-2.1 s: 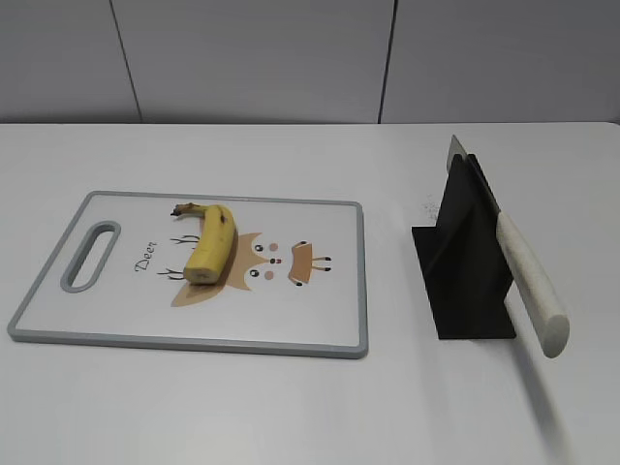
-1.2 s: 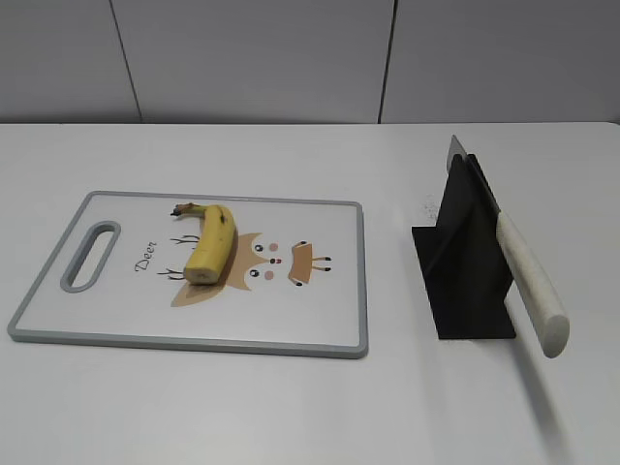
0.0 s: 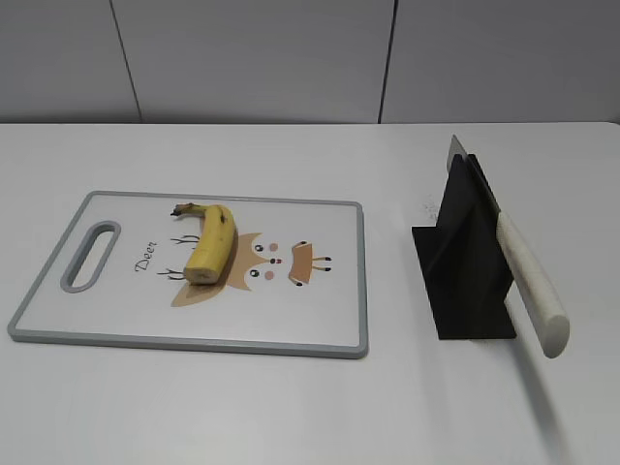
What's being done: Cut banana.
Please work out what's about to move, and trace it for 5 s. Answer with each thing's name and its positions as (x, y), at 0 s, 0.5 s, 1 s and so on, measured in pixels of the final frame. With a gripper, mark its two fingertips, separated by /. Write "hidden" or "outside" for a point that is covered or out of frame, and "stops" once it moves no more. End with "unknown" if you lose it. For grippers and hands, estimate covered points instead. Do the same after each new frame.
white-handled knife: (506, 237) (506, 237) (506, 237) (506, 237) (506, 237) (506, 237) (506, 237) (506, 236) (507, 231) (519, 210) (532, 179)
robot's right gripper: outside outside outside (523, 277)/(600, 276) (505, 282)/(573, 280) (497, 302)/(554, 299) (510, 309)/(533, 308) (509, 308)/(530, 308) (508, 300)/(529, 299) (518, 274)/(539, 274) (537, 245)/(560, 245)

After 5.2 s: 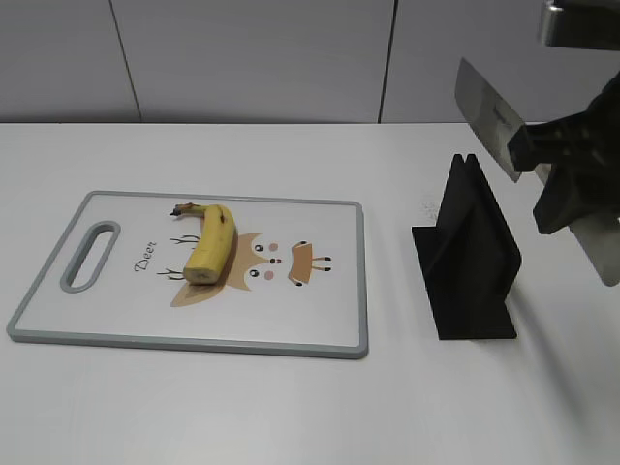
white-handled knife: (538, 167) (546, 132) (526, 103) (467, 81) (407, 60) (332, 83) (280, 116) (248, 157) (221, 190) stops
robot's left gripper: outside outside outside outside outside outside outside (52, 75)/(46, 123) (79, 147)/(69, 192) (105, 172)/(96, 211) (107, 185)/(101, 208)
robot's right gripper: (544, 225)/(567, 225) (575, 168)/(599, 167) (543, 171)/(565, 170) (523, 121)/(538, 109) (487, 111)/(494, 96) (416, 117)/(419, 103) (358, 156)/(358, 144) (311, 200)/(310, 187) (307, 209)/(307, 197) (301, 206)/(301, 194) (301, 208)/(301, 196)

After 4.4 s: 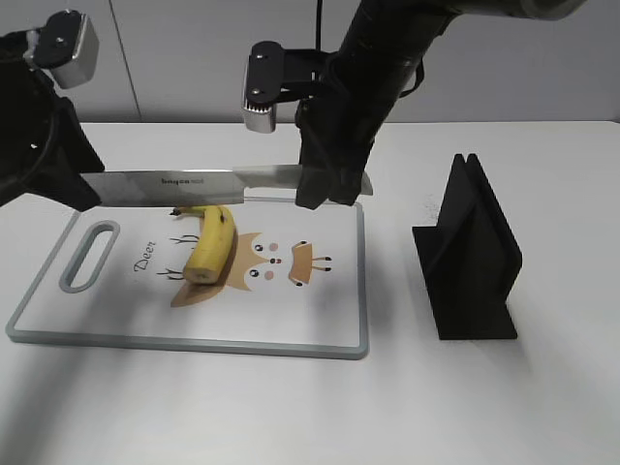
white-handled knife: (219, 186) (219, 188) (223, 194) (233, 211) (240, 226) (244, 236) (244, 240) (244, 239) (244, 240) (242, 244) (240, 250)
robot's left gripper: (104, 169)/(95, 208) (106, 184)/(100, 209) (111, 196)/(110, 197) (132, 218)/(132, 218) (141, 235)/(141, 235) (145, 241)/(145, 241) (145, 244)/(145, 245) (145, 244)/(145, 244) (147, 249)/(147, 249) (148, 261)/(148, 262) (150, 268)/(150, 269)
robot's right gripper: (301, 205)/(301, 193) (301, 208)/(301, 196) (304, 212)/(303, 200) (321, 229)/(321, 217) (322, 245)/(322, 233) (323, 251)/(323, 239) (324, 258)/(324, 246) (324, 259)/(324, 247) (324, 255)/(324, 243) (323, 258)/(323, 246) (325, 275)/(325, 263)

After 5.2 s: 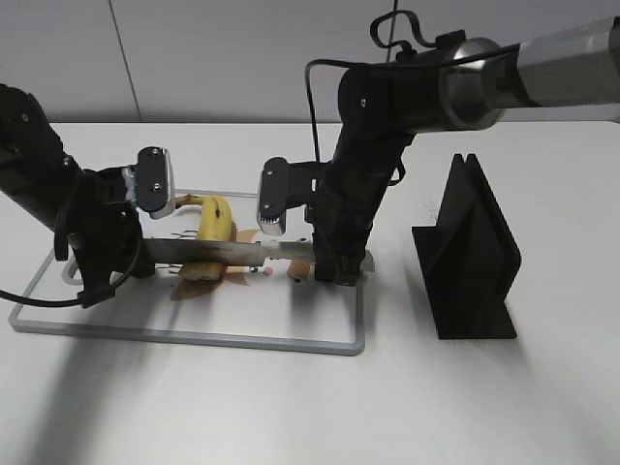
white-handled knife: (239, 253) (239, 253) (242, 254) (242, 253) (242, 253) (242, 253) (243, 256) (243, 256) (243, 248) (242, 235) (243, 189)
robot's left gripper: (151, 271)/(150, 271) (151, 272)/(151, 273) (156, 280)/(156, 280) (152, 265)/(143, 299) (148, 233)/(143, 257) (149, 250)/(149, 251) (157, 271)/(157, 271) (158, 273)/(158, 273) (157, 284)/(157, 284) (149, 254)/(149, 254) (136, 206)/(136, 206)
robot's right gripper: (323, 278)/(323, 266) (324, 279)/(324, 267) (325, 276)/(325, 265) (323, 279)/(323, 267) (322, 279)/(322, 267) (323, 277)/(323, 265) (322, 277)/(322, 266) (323, 281)/(323, 270) (325, 278)/(324, 266) (322, 259)/(322, 248) (325, 211)/(324, 199)

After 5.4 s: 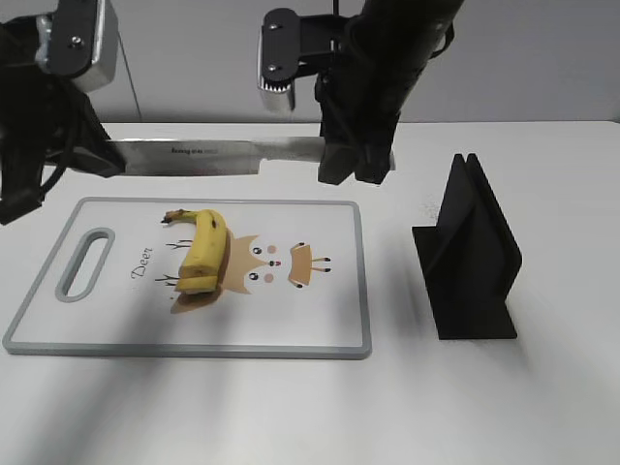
white-handled knife: (244, 156) (259, 144) (299, 117) (366, 105) (432, 128) (498, 151) (536, 171) (532, 186) (532, 200) (521, 231) (508, 265)
robot's left gripper: (123, 170)/(123, 170) (122, 137)/(116, 185) outside/(54, 58) outside outside outside outside stops
robot's right gripper: (328, 182)/(327, 169) (344, 173)/(342, 159) (374, 135)/(377, 121) (392, 133)/(406, 125) (478, 124)/(496, 121) (560, 208)/(581, 207) (549, 210)/(571, 210) (538, 229)/(558, 230) (538, 243)/(559, 244) (530, 259)/(552, 261) (493, 258)/(563, 263)

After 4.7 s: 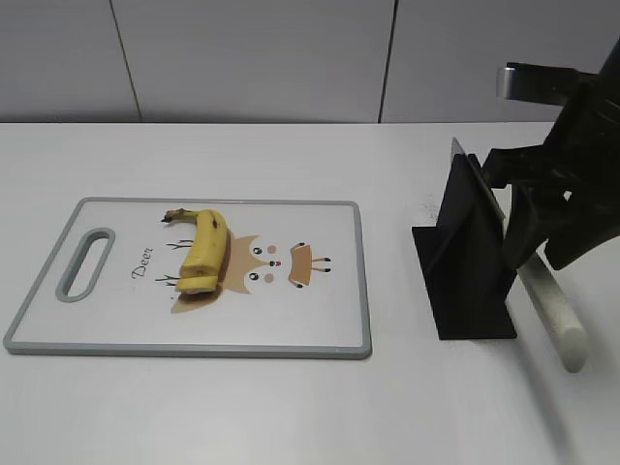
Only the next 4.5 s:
white-handled knife: (513, 246) (506, 274) stops
robot's right gripper: (514, 262)/(549, 265) (500, 248)/(570, 251) (602, 213)/outside outside outside outside stops

